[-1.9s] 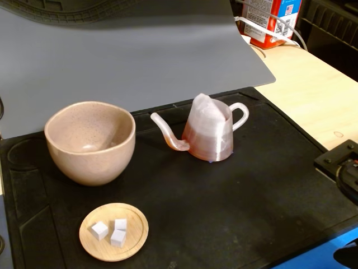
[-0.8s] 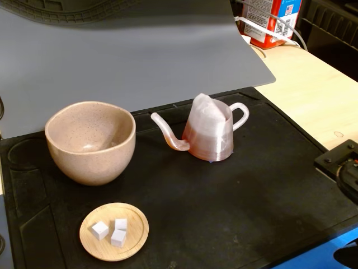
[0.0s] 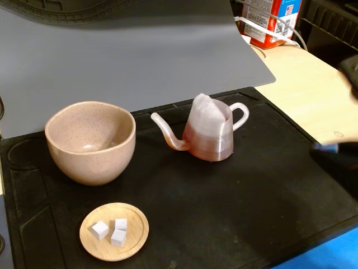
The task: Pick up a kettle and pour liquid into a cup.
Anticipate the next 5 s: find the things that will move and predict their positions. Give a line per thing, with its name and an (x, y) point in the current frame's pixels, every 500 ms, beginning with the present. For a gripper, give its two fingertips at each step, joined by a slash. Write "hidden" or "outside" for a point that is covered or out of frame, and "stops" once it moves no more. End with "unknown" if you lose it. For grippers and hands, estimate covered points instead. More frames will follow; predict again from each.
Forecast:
translucent pink kettle: (205, 129) (205, 129) (205, 129) (205, 129) (205, 129) (205, 129) (205, 129) (205, 129) (205, 128) (205, 127) (202, 120)
gripper: (316, 152)/(317, 152) (319, 108)/(319, 108) (283, 114)/(284, 114) (256, 107)/(257, 107) (240, 110)/(250, 103) (243, 103)/(254, 96) (241, 98)/(252, 91) (237, 97)/(248, 90) (237, 94)/(248, 87) (240, 95)/(242, 94) (240, 95)/(242, 94)

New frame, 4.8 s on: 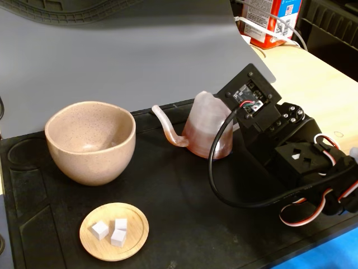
translucent pink kettle: (205, 127) (198, 109) (191, 91) (187, 94) (177, 95) (174, 84) (174, 83) (176, 81) (200, 76) (208, 96) (210, 123)
gripper: (240, 95)/(242, 94) (239, 87)/(241, 86) (229, 58)/(232, 56) (225, 60)/(228, 58) (208, 45)/(210, 43) (194, 30)/(194, 27) (194, 28)/(195, 25) (197, 28)/(198, 25) (235, 42)/(237, 40) (238, 82)/(240, 80) (242, 96)/(244, 95)

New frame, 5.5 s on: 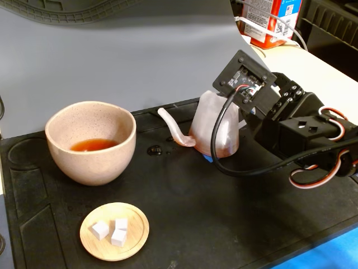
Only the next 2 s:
gripper: (241, 96)/(260, 78) (237, 109)/(256, 90) (280, 78)/(281, 77) (327, 53)/(327, 53) (338, 260)/(338, 260)

